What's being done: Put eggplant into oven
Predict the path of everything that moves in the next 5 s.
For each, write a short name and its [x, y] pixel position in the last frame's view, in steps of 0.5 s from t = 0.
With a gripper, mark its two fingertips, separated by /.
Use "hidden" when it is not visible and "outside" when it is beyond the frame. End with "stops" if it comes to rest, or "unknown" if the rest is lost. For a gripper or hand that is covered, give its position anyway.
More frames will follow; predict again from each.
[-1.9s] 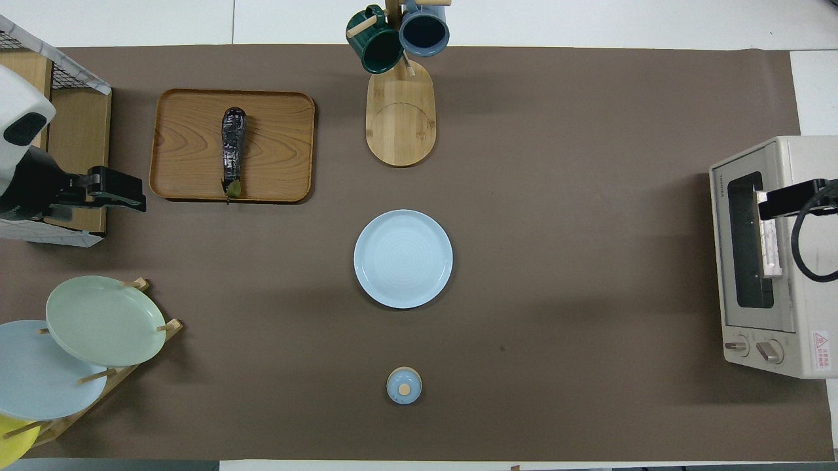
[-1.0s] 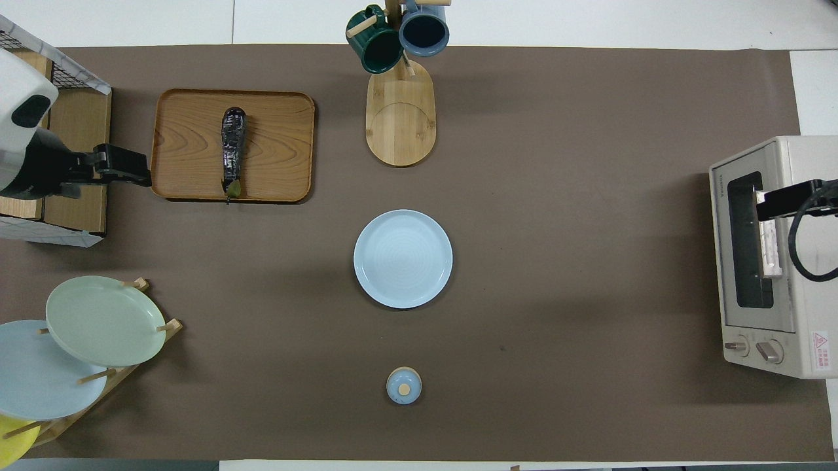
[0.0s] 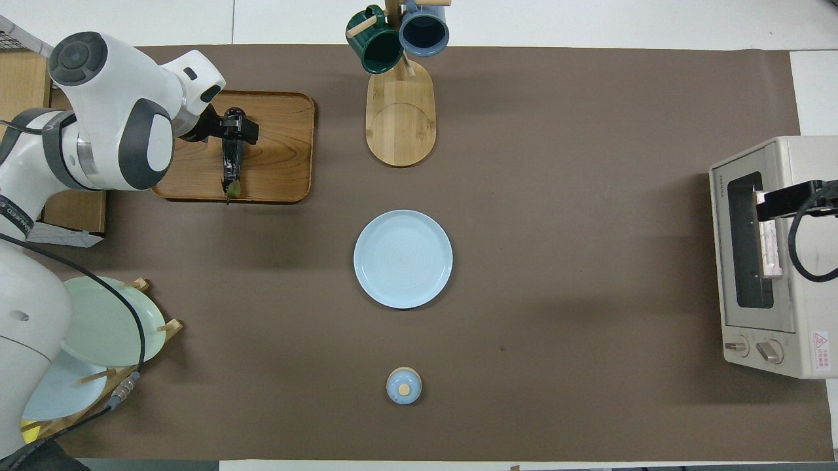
dark purple eggplant: [233, 152] [233, 152] [234, 152] [223, 162] [256, 201] [344, 251] [395, 269] stops
oven door with glass window: [753, 239] [753, 239] [753, 239] [753, 239] [753, 239] [753, 239] [753, 239] [753, 239] [753, 239] [730, 239] [702, 242]
robot's left gripper: [249, 136]/[205, 134] [253, 147]/[215, 143] [244, 147]/[222, 144] [228, 144]/[211, 143] [276, 206]/[255, 207] [382, 253]/[363, 254] [407, 259]/[390, 260] [408, 256]/[384, 257] [358, 220]/[306, 224] [175, 172]/[115, 178] [124, 210]/[55, 213]
robot's right gripper: [836, 207]/[764, 211] [836, 207]/[764, 211] [836, 207]/[764, 211] [833, 206]/[761, 211] [832, 206]/[760, 211] [780, 214]/[750, 216] [778, 225]/[778, 225] [772, 227]/[772, 227] [770, 230]/[769, 230] [729, 230]/[728, 230] [671, 226]/[670, 226]

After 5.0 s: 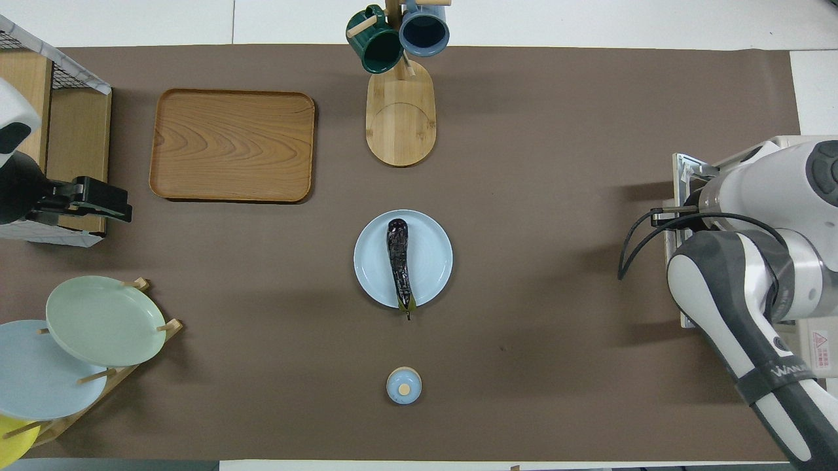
dark purple eggplant: [399, 266] [399, 266] [399, 266] [399, 266] hidden [399, 266] [403, 266] [411, 268] [462, 246] [579, 205] hidden
light blue plate: [403, 259] [403, 259] [403, 259] [403, 259] [403, 259] [403, 259] [407, 260] [415, 261] [466, 241] [577, 202] hidden
oven door with glass window: [699, 242] [684, 244] [677, 246] [677, 246] [677, 246] [677, 246] [677, 246] [677, 246] [677, 246] [677, 246] hidden
robot's left gripper: [121, 213]/[52, 217] [121, 224]/[51, 227] [123, 222]/[53, 226] [121, 220]/[51, 223] [122, 219]/[52, 222] [121, 212]/[52, 216] [116, 209]/[47, 214] [106, 206]/[36, 211] stops
robot's right gripper: [667, 224]/[667, 224] [636, 223]/[636, 223] [627, 222]/[626, 222] [571, 209]/[566, 209] [429, 234]/[411, 232] [363, 242]/[334, 240] [366, 260]/[345, 260] [364, 263]/[359, 263] [404, 254]/[403, 254] [558, 200]/[557, 200] [648, 241]/[646, 241]

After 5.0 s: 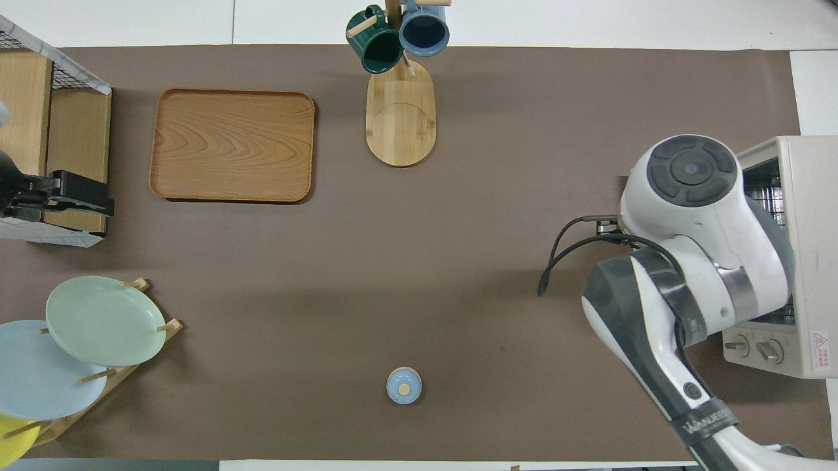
oven door with glass window: hidden [677, 246] [677, 246] [677, 246] [677, 246] [677, 246] [697, 243] [734, 240] [750, 239] stops
robot's right gripper: [644, 241]/[642, 241] [703, 246]/[702, 246] [716, 240]/[693, 240] [636, 221]/[635, 221] [609, 240]/[609, 240] [628, 242]/[627, 242] [663, 232]/[662, 232] [741, 227]/[741, 227] [763, 231]/[763, 232] [756, 214]/[749, 214] [769, 211]/[710, 215]

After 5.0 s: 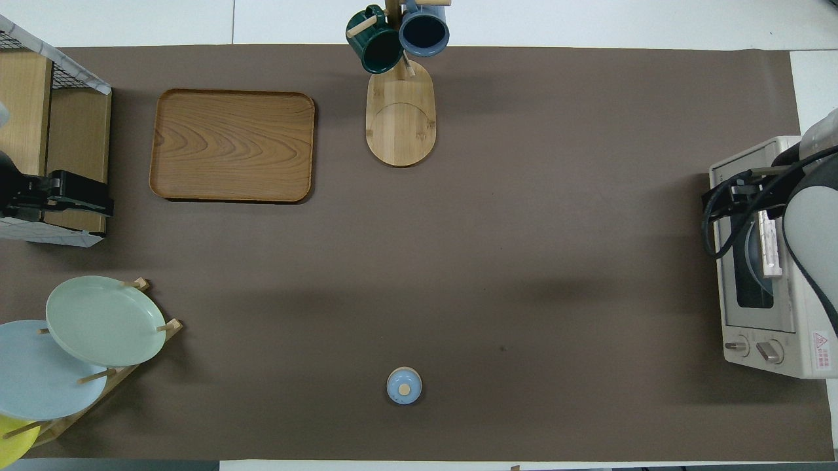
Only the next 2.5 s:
robot's right gripper: [767, 211]/[710, 215] [813, 209]/[739, 213] stops

